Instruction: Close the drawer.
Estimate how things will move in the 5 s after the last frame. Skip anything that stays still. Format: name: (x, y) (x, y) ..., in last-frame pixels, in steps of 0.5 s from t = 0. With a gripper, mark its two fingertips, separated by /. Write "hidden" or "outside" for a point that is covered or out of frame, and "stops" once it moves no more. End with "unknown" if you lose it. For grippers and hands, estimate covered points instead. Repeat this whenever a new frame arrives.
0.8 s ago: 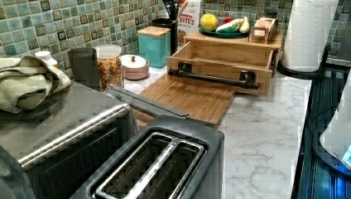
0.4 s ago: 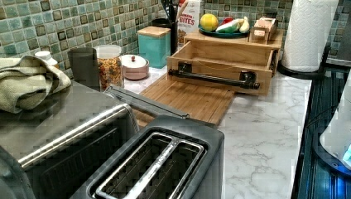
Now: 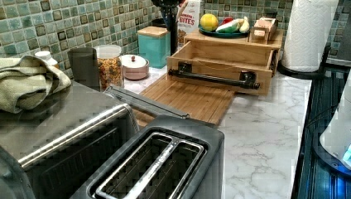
wooden drawer with black handle: (223, 66) (223, 66) (223, 66) (223, 66) (223, 66) (223, 66) (225, 64) (230, 57) (232, 52) stops
black robot gripper: (171, 31)/(169, 29) (178, 49)/(177, 46) (182, 63)/(180, 60) (186, 78)/(184, 75) (191, 83)/(190, 80) (198, 84)/(196, 81) (201, 82)/(199, 78) (209, 72)/(208, 69) (215, 64)/(214, 61) (217, 61)/(216, 58) (217, 61)/(216, 58)

